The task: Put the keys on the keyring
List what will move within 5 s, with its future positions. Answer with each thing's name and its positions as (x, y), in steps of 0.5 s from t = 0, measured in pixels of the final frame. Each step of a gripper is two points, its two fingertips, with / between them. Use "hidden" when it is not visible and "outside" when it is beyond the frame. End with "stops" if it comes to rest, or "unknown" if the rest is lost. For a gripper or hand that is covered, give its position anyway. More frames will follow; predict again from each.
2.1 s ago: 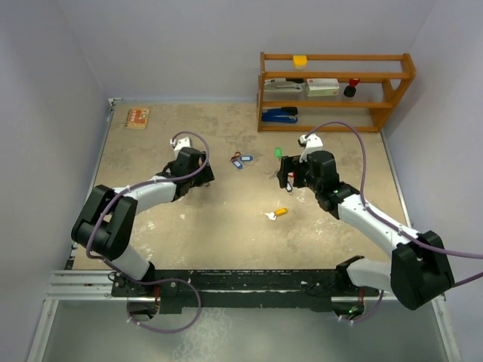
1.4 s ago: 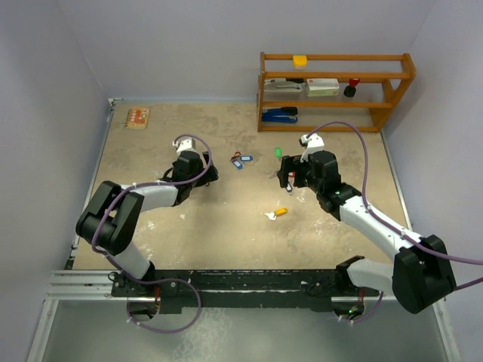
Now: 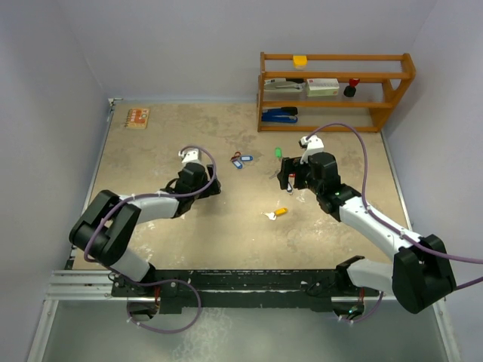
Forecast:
robot's left gripper: (202, 188)/(220, 184) (203, 189)/(220, 188) (202, 188)/(215, 188) (206, 186)/(213, 186) (209, 185)/(210, 185) (226, 152)/(227, 152) (239, 146)/(240, 146) (238, 154)/(239, 154) stops
robot's right gripper: (279, 175)/(302, 170) (279, 175)/(302, 170) (279, 175)/(302, 170) (278, 176)/(302, 171) (278, 176)/(301, 171) (278, 185)/(298, 179) (285, 188)/(296, 188) (288, 188)/(297, 189) (289, 190)/(296, 190) (291, 189)/(294, 190) (294, 187)/(294, 187)

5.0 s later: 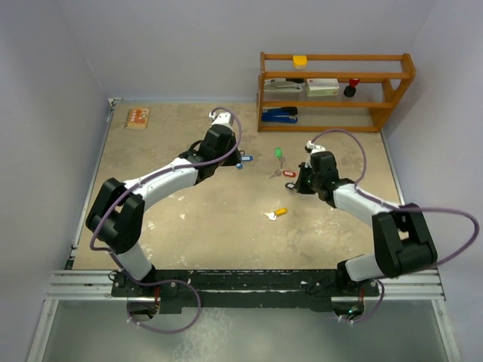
black S-shaped carabiner keyring: (241, 154) (253, 160) (267, 163) (273, 168) (274, 171) (275, 172) stops
key with black tag: (293, 187) (296, 178) (285, 178) (281, 178) stops
robot's left gripper: (239, 155)/(240, 155) (252, 161)/(253, 161) (267, 164)/(267, 165) (272, 169)/(273, 169) (274, 171)/(275, 171) (275, 172)/(276, 172) stops
robot's right gripper: (295, 185)/(295, 185) (297, 169)/(297, 169) (286, 170)/(286, 170) (282, 173)/(282, 173) (281, 173)/(281, 173) (280, 174)/(280, 174) (279, 171)/(279, 171) (279, 171)/(279, 171) (280, 171)/(280, 171) stops

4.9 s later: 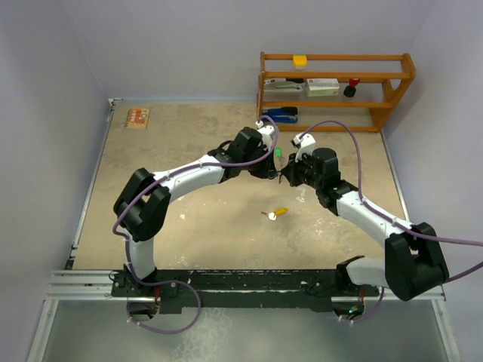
black S-shaped carabiner keyring: (275, 174) (275, 174) (268, 169) (259, 161) (254, 156) (253, 155) stops
key with black tag: (280, 178) (274, 175) (265, 171) (258, 165) (254, 161) (252, 160) stops
robot's left gripper: (277, 175)/(278, 175) (277, 174)/(278, 174) (268, 169)/(269, 170) (259, 162)/(260, 162) (253, 157)/(254, 157) (252, 155)/(253, 155) (252, 157)/(252, 157) stops
robot's right gripper: (282, 169)/(282, 169) (279, 161)/(291, 156) (287, 155)/(302, 151) (292, 167)/(308, 163) (289, 181)/(302, 178) (277, 198)/(289, 194) (280, 199)/(296, 196) (283, 208)/(298, 210) (277, 212)/(291, 216) (274, 210)/(287, 215) (271, 205)/(283, 210)

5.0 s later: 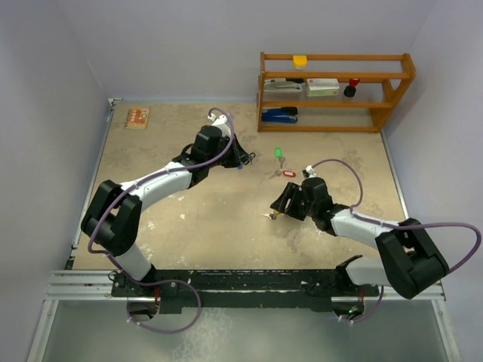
black S-shaped carabiner keyring: (250, 156) (248, 155) (248, 155) (248, 155) (248, 155) (251, 155) (259, 160) (264, 161) (265, 162) (268, 162) (270, 163)
key with black tag: (250, 160) (248, 161) (248, 161) (246, 160) (247, 160) (250, 161) (258, 164) (261, 165) (263, 166) (267, 167) (268, 167)
key with yellow tag: (274, 214) (272, 213) (272, 213) (271, 212) (270, 206) (272, 185) (278, 165) (282, 160) stops
robot's left gripper: (249, 157)/(250, 157) (248, 156)/(249, 156) (248, 156)/(249, 156) (247, 156)/(248, 156) (247, 156)/(248, 156) (250, 155)/(251, 155) (259, 162)/(260, 162) (264, 162)/(264, 162) (265, 163)/(266, 163) (269, 163)/(270, 163) (270, 163)/(271, 163)
robot's right gripper: (272, 206)/(283, 210) (270, 203)/(280, 207) (270, 200)/(276, 204) (271, 202)/(274, 204) (272, 202)/(272, 202) (274, 178)/(274, 178) (280, 156)/(280, 156) (283, 153)/(283, 153) stops

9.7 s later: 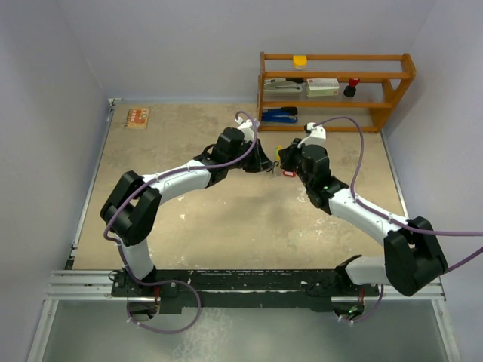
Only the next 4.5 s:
black S-shaped carabiner keyring: (273, 164) (273, 165) (273, 165) (269, 161) (268, 158) (267, 156) (265, 155) (267, 155) stops
key with black tag: (272, 170) (272, 172) (272, 171) (267, 167) (266, 163) (266, 161) (264, 160) (266, 160) (268, 160) (270, 162)
robot's left gripper: (273, 166)/(274, 166) (273, 166)/(274, 166) (273, 166)/(274, 166) (268, 161)/(268, 161) (267, 160)/(267, 160) (265, 157)/(266, 157) (264, 156)/(265, 156) (267, 155)/(268, 155) (269, 156)/(270, 156) (271, 158)/(271, 158)
robot's right gripper: (281, 151)/(281, 151) (276, 149)/(282, 149) (283, 140)/(301, 143) (292, 144)/(319, 148) (295, 146)/(322, 151) (295, 147)/(322, 152) (285, 150)/(305, 153) (277, 152)/(288, 154) (272, 148)/(280, 150) (271, 149)/(278, 150)

